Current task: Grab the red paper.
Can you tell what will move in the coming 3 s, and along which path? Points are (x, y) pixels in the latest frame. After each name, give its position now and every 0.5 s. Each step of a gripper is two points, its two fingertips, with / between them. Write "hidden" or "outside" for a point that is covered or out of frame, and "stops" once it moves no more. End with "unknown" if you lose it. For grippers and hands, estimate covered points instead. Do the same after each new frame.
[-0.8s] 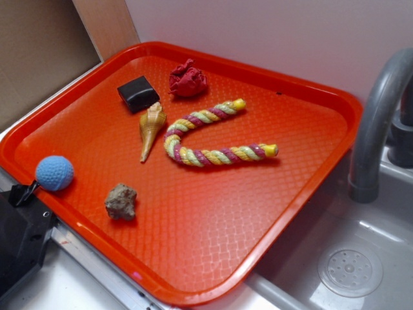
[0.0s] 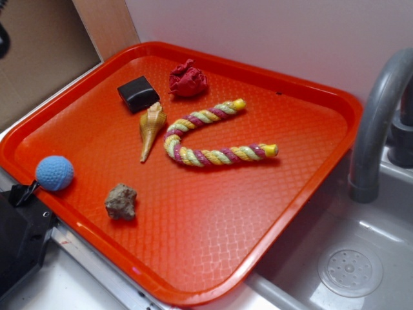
crumpled red paper: (188, 80) (188, 80) (188, 80) (188, 80) (184, 80) (173, 78) (163, 77)
robot's right gripper: (13, 30)/(38, 45) (96, 33)/(121, 49) (147, 44)/(172, 63) (166, 56)/(191, 75) (179, 70)/(204, 91) (186, 75)/(209, 97) (177, 77)/(195, 93)

